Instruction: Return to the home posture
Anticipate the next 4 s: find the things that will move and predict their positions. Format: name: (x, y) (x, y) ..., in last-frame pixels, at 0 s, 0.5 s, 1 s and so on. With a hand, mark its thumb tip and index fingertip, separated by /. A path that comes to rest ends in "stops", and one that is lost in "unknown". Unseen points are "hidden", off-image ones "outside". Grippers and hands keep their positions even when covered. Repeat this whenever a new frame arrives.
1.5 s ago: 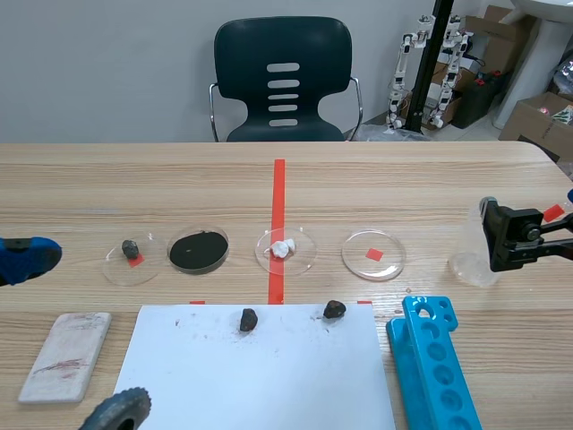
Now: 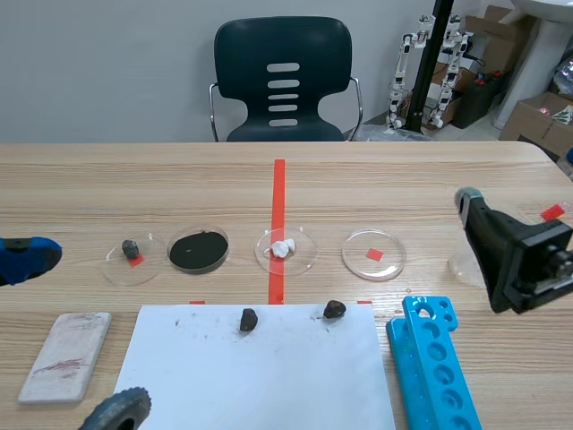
right robot hand: (465, 193)/(569, 156) (460, 248)/(568, 194) (456, 303)/(566, 232) (455, 314)/(566, 239) stops

